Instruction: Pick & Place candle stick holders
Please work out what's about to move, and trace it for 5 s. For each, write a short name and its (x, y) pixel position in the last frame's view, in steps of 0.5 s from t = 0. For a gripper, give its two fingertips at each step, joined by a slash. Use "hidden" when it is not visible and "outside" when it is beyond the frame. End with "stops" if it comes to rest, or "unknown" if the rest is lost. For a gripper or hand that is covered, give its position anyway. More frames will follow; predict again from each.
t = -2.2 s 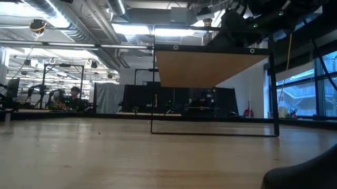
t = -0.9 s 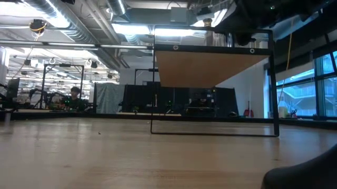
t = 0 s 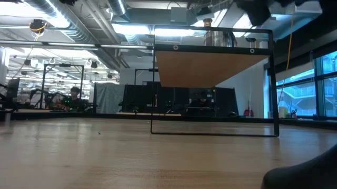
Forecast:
robot's left gripper: outside (114, 3)/(114, 1) (110, 14)/(110, 14) (110, 14)/(110, 14) (114, 18)/(114, 18) (114, 18)/(114, 18) (120, 25)/(120, 25) (154, 28)/(154, 28) (171, 38)/(171, 38) (192, 44)/(192, 44) (195, 46)/(195, 46)
robot's right gripper: outside (245, 21)/(243, 25) (233, 33)/(233, 33) (228, 44)/(228, 44) (225, 50)/(225, 50) (223, 50)/(223, 50) (222, 48)/(222, 48) (222, 52)/(222, 52) stops

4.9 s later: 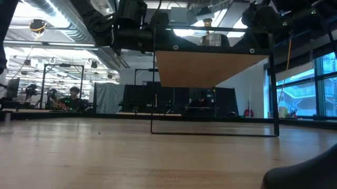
robot's left gripper: (195, 47)/(195, 47) (197, 43)/(197, 43) (196, 45)/(196, 45) (197, 44)/(197, 44) (200, 53)/(200, 53) (203, 51)/(203, 51) (203, 47)/(203, 47) (200, 23)/(200, 23) (200, 22)/(200, 22) (200, 22)/(200, 22) (198, 14)/(198, 14)
robot's right gripper: (222, 52)/(222, 52) (221, 50)/(221, 50) (219, 46)/(219, 46) (213, 54)/(213, 54) (213, 52)/(213, 52) (213, 49)/(213, 49) (214, 49)/(214, 49) (213, 45)/(213, 45) (213, 42)/(213, 42) (213, 41)/(213, 41) (219, 39)/(219, 39)

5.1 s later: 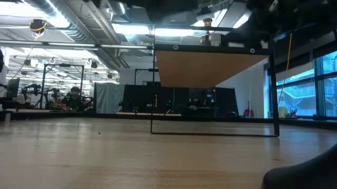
robot's left gripper: (197, 6)/(197, 6) outside outside outside outside outside outside outside outside outside outside
robot's right gripper: (222, 33)/(222, 33) outside outside outside outside outside outside outside outside outside outside

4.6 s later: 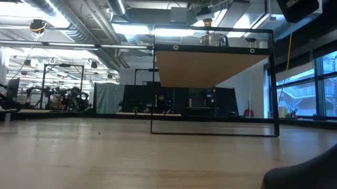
tall thin gold candlestick holder: hidden hidden hidden hidden hidden hidden hidden hidden hidden (237, 15) (244, 24)

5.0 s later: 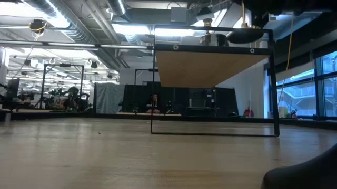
tall thin gold candlestick holder: (244, 24) (234, 29) (230, 29) (227, 29) (227, 29) (229, 29) (228, 29) (228, 29) (225, 29) stops
robot's right gripper: outside (221, 4)/(220, 5) (217, 8)/(217, 9) (214, 11)/(214, 11) (215, 15)/(215, 16) (215, 14)/(215, 16) (215, 14)/(215, 16) (215, 14)/(215, 16) (212, 14)/(212, 15) (211, 17)/(211, 18) (216, 5)/(215, 14)

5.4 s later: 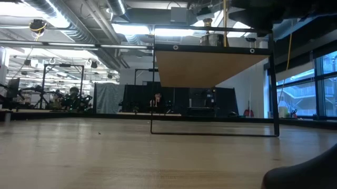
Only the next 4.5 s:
robot's right gripper: outside/(227, 11) outside outside outside outside outside outside/(327, 4) outside/(316, 8) outside/(316, 10) outside/(308, 13)

